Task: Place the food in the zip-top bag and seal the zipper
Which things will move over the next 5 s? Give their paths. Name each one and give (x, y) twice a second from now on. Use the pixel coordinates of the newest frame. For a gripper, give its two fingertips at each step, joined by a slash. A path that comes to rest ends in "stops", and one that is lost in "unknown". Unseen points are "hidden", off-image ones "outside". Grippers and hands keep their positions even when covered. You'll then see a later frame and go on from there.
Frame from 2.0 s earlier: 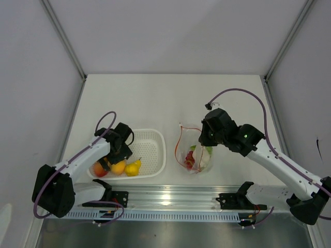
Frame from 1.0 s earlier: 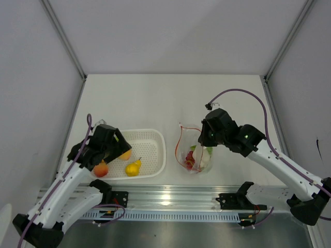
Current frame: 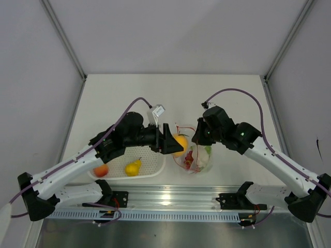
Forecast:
orange fruit: (179, 145) (183, 146) (183, 151) stops
yellow pear: (133, 168) (133, 168) (133, 168) (133, 168) (133, 168) (133, 168) (135, 168) (138, 161) (155, 142) (167, 145) (179, 148)
robot's left gripper: (174, 145)/(183, 148) (178, 147)/(189, 148) (176, 138)/(191, 140) (146, 134)/(161, 137) (122, 159)/(140, 154) (123, 174)/(140, 167) (130, 171)/(140, 167) (131, 162)/(141, 158) (154, 143)/(162, 142) (168, 151)/(178, 149) (173, 152)/(184, 148)

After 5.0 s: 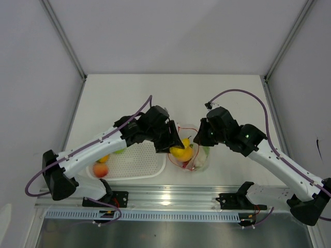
orange fruit: (185, 153) (184, 152) (186, 147) (186, 146) (186, 147) (186, 147) (186, 149) stops
yellow pear: (179, 148) (185, 148) (190, 141) hidden hidden hidden hidden hidden hidden hidden hidden
green apple: (118, 146) (118, 146) (118, 146) (118, 146) (118, 146) (118, 146) (118, 146) (118, 146) (117, 146) (121, 146) (128, 144)
robot's left gripper: (173, 151)/(183, 147) (178, 151)/(189, 146) (180, 142)/(196, 133) (171, 147)/(187, 141) (135, 135)/(151, 131) (114, 151)/(130, 141) (115, 153)/(129, 142) (112, 154)/(124, 141) (114, 154)/(124, 143) (116, 154)/(125, 143) (124, 151)/(135, 141)

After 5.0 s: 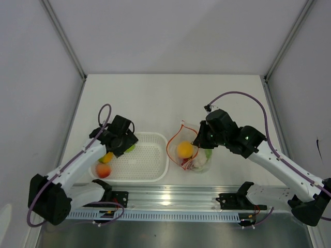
green apple: (127, 145) (150, 134) (172, 138) (183, 142) (186, 143) (191, 145) (193, 147) stops
robot's left gripper: (124, 151)/(135, 142) (144, 139)/(154, 137) (172, 147)/(181, 148) (177, 148)/(188, 149) (179, 151)/(190, 151) (183, 147)/(197, 147) (179, 143)/(193, 145) (139, 136)/(157, 134) (106, 157)/(122, 146) (102, 165)/(115, 151) (102, 166)/(112, 152)

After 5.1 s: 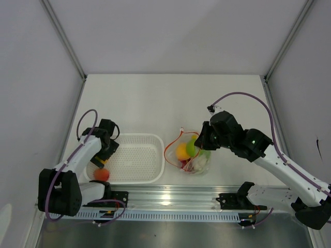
green apple: (194, 148) (194, 149) (194, 149) (191, 152) (190, 153) (190, 154) (190, 154) (190, 154) (194, 152) (195, 151) (196, 150)
red-orange peach: (101, 175) (101, 174) (100, 173) (100, 173) (100, 173) (101, 173) (102, 175) (109, 161) (132, 144) (158, 146) (182, 152)
robot's left gripper: (102, 166)/(112, 153) (104, 165)/(112, 152) (103, 162)/(111, 148) (96, 166)/(100, 152) (95, 170)/(99, 157) (96, 179)/(102, 166) (98, 181)/(103, 171) (103, 166)/(110, 157) (124, 149)/(134, 142) (162, 137)/(169, 136) (179, 151)/(187, 152)
robot's right gripper: (195, 143)/(195, 143) (194, 144)/(194, 144) (193, 145)/(193, 145) (188, 152)/(188, 152) (190, 155)/(190, 155) (190, 155)/(190, 155) (191, 155)/(191, 155) (192, 155)/(192, 155) (198, 151)/(198, 151) (203, 149)/(203, 149) (201, 144)/(201, 144)

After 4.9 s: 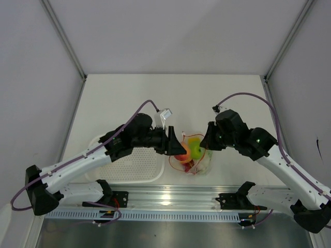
red-orange peach: (182, 151) (185, 155) (186, 159) (187, 163) (187, 164) stops
robot's left gripper: (179, 150)/(186, 152) (183, 152)/(191, 153) (179, 154)/(193, 156) (156, 135)/(172, 136) (115, 144)/(132, 137) (99, 160)/(113, 146) (98, 167)/(106, 150) (100, 169)/(106, 151) (101, 164)/(105, 147) (101, 165)/(104, 147) (103, 161)/(106, 149)

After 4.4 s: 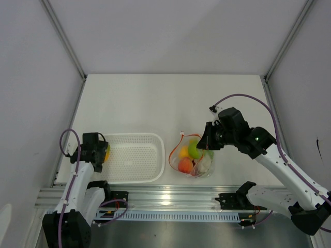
yellow-green mango: (103, 153) (101, 150) hidden (99, 151) (99, 151) (102, 149) (113, 143) (122, 140) stops
white perforated basket: (125, 158) (121, 156) (121, 154) (121, 154) (121, 154) (121, 153) (124, 149) stops
robot's left gripper: (100, 165)/(104, 147) (103, 161)/(105, 149) (103, 157)/(108, 145) (90, 156)/(102, 141) (89, 154)/(102, 141) (91, 155)/(102, 142) (106, 150)/(116, 138) (114, 152)/(127, 140) (112, 149)/(127, 140) (116, 146)/(131, 138) (115, 146)/(129, 137)
robot's right gripper: (197, 146)/(197, 146) (197, 146)/(197, 146) (197, 146)/(197, 146) (194, 149)/(194, 149) (192, 152)/(192, 152) stops

